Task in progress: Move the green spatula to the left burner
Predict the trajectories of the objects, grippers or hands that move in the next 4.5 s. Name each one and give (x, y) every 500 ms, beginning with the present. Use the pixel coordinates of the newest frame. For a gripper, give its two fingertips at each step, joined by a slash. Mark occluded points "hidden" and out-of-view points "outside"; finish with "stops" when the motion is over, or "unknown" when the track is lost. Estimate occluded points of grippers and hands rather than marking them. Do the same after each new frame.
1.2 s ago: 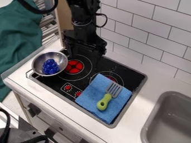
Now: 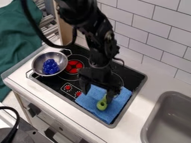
green-handled spatula: (109, 96) (109, 96) (107, 95) (109, 77) (95, 65) (87, 63) (85, 65) (83, 66) stops
black robot gripper: (85, 94)/(108, 103) (89, 100)/(109, 107) (93, 102)/(105, 106) (97, 85)/(108, 89) (82, 71)/(94, 75) (74, 69)/(87, 72) (74, 66)/(91, 71) (73, 63)/(96, 69) stops

